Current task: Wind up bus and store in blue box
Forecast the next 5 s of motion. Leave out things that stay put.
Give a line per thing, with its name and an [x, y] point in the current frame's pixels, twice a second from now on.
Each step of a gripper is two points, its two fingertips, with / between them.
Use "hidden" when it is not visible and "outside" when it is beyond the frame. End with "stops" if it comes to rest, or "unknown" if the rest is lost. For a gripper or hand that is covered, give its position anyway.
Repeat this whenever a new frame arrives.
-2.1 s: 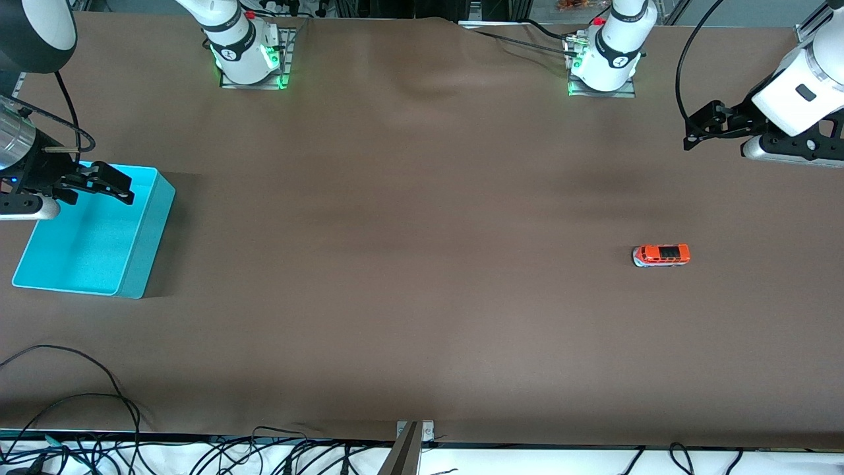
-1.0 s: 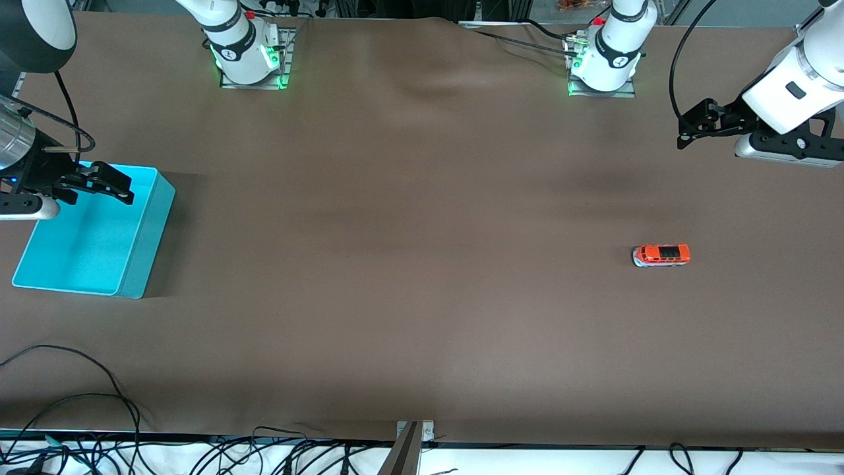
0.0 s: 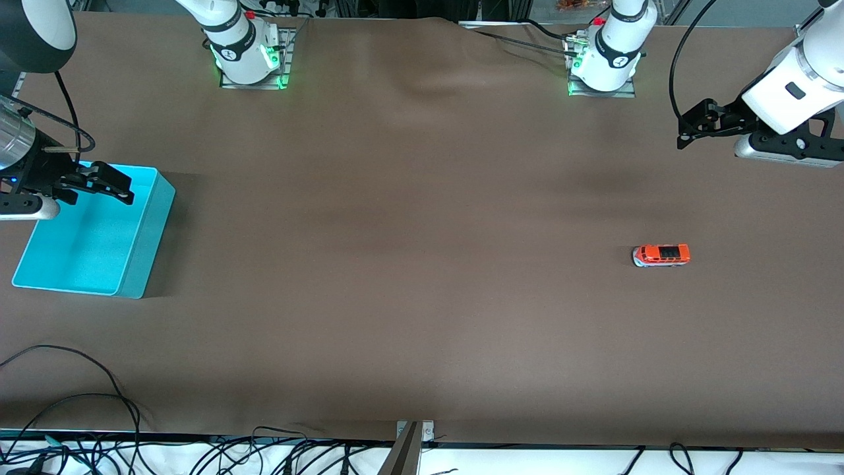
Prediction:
robot's left gripper: [681, 143]/[733, 150] [681, 143]/[733, 150] [681, 143]/[733, 150] [683, 144]/[735, 150] [692, 149]/[744, 155] [694, 158]/[740, 180] [698, 184]/[733, 216] [682, 205]/[705, 240] [667, 222]/[677, 256] [664, 234]/[672, 267] [660, 240]/[665, 262]

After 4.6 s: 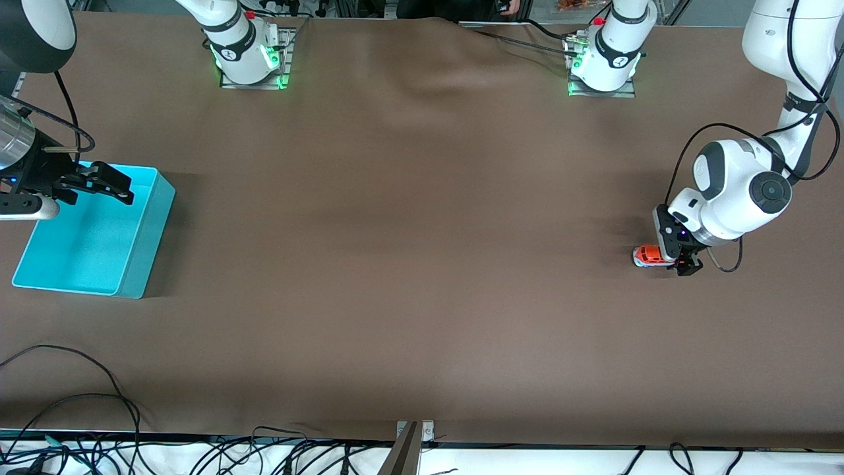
orange toy bus: [661, 255] [659, 254] [650, 253] [648, 254] [671, 255] [689, 254] [705, 252] [721, 251] [732, 251] [739, 251] [745, 250]
robot's left gripper: [663, 234]/[671, 267] [660, 243]/[664, 261] [651, 244]/[654, 262] [645, 245]/[647, 263] [671, 245]/[675, 263] [694, 243]/[700, 261] [710, 242]/[716, 260] [723, 242]/[729, 260] [733, 242]/[739, 259] [742, 242]/[747, 259] [748, 242]/[752, 259]

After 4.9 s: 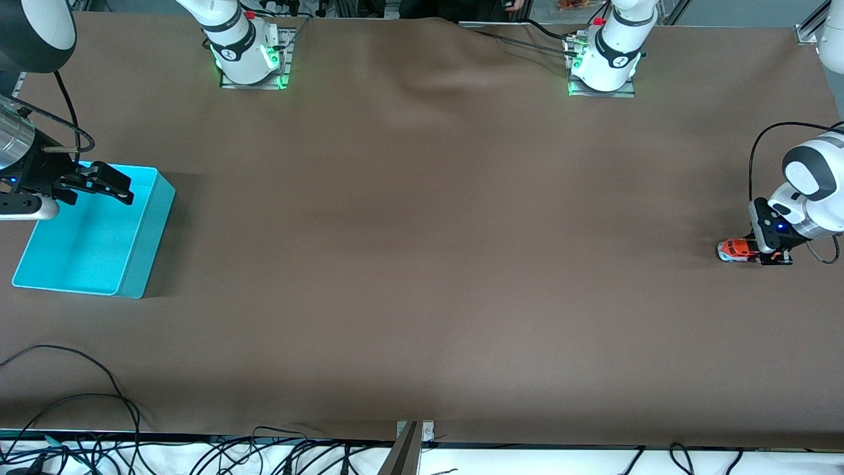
orange toy bus: [745, 251] [745, 246] [732, 243] [666, 242] [600, 241] [406, 241] [238, 241] [198, 245] stops
robot's left gripper: [748, 242]/[752, 259] [748, 242]/[752, 259] [740, 232]/[746, 258] [749, 221]/[756, 254] [778, 209]/[796, 247] [762, 190]/[787, 230] [709, 176]/[745, 212] [696, 172]/[734, 205] [669, 170]/[712, 197] [676, 170]/[723, 193] [679, 176]/[728, 195]
robot's right gripper: [77, 200]/[128, 199] [77, 200]/[128, 199] [77, 200]/[128, 199] [77, 200]/[128, 200] [77, 200]/[128, 200] [77, 200]/[128, 200] [79, 200]/[130, 199] [80, 200]/[130, 200] [80, 199]/[131, 200] [94, 207]/[142, 208] [126, 223]/[170, 224]

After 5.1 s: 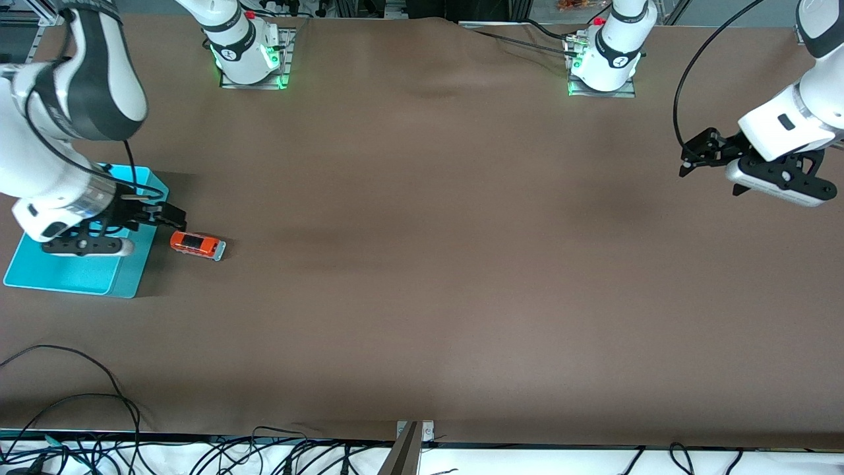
orange toy bus: [198, 245] [198, 245] [198, 245] [198, 245] [198, 245] [198, 245] [196, 244] [153, 222] [109, 199] [91, 195] [91, 204]
robot's left gripper: [684, 172]/[732, 189] [674, 160]/[725, 170] [669, 159]/[720, 170] [672, 161]/[723, 171] [673, 155]/[724, 165] stops
robot's right gripper: [138, 226]/[181, 226] [163, 238]/[203, 239] [177, 236]/[208, 251] [183, 219]/[197, 250] [181, 217]/[183, 250] [193, 225]/[193, 257] [194, 238]/[194, 257] [161, 224]/[164, 243] [104, 195]/[122, 204] [83, 198]/[103, 204] [82, 206]/[102, 211]

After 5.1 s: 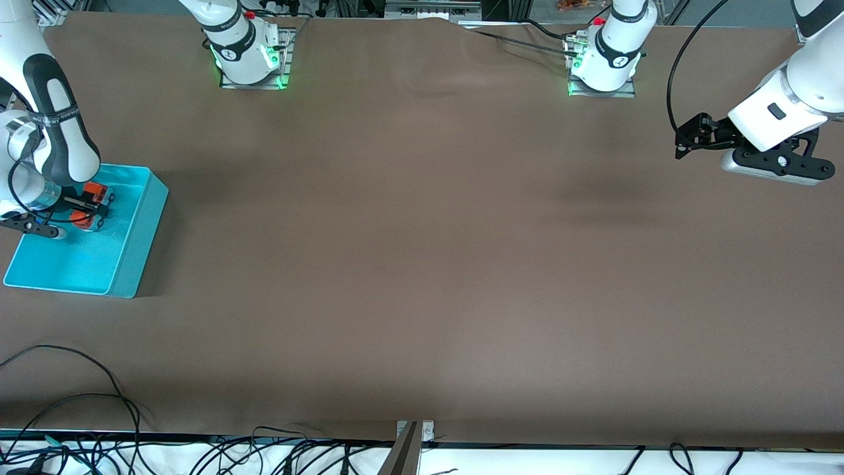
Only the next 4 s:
robot's right gripper: [86, 207]/[105, 212] [86, 208]/[105, 213] [78, 218]/[111, 228] [63, 209]/[101, 218] [78, 201]/[120, 208] [90, 187]/[134, 193] [61, 168]/[111, 172] stops

